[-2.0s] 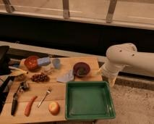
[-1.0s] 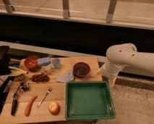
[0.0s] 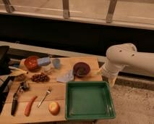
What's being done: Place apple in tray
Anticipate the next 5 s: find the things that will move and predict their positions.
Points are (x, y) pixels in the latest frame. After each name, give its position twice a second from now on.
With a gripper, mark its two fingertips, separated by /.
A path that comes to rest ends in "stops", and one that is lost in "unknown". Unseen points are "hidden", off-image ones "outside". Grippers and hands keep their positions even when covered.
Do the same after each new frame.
robot's right gripper: (97, 75)/(113, 86) (92, 76)/(109, 84) (71, 82)/(89, 86) (53, 97)/(73, 95) (53, 97)/(73, 95) (52, 98)/(71, 94) (38, 110)/(58, 104) (35, 112)/(53, 104) (40, 112)/(58, 105) (44, 109)/(60, 103) (45, 108)/(62, 102)

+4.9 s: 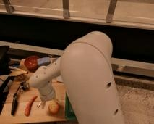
red-yellow apple: (54, 108) (54, 108) (53, 109) (53, 107) (55, 96) (65, 83) (70, 81) (76, 81) (79, 84) (80, 87) (81, 90)
robot's right gripper: (45, 108)/(62, 102) (47, 109)/(61, 104) (53, 108)/(56, 107) (54, 107)/(55, 106) (55, 96)/(57, 96) (66, 81)/(67, 81) (71, 79)/(73, 79) (77, 80)/(78, 80) (84, 85)/(86, 86) (82, 87)/(83, 87) (82, 87)/(83, 88)

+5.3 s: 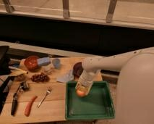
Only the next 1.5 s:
red-yellow apple: (82, 92) (83, 94) (83, 94) (84, 94)
robot's right gripper: (83, 90)/(84, 91) (82, 92)/(89, 96) (79, 89)/(93, 98) (79, 89)/(94, 98)

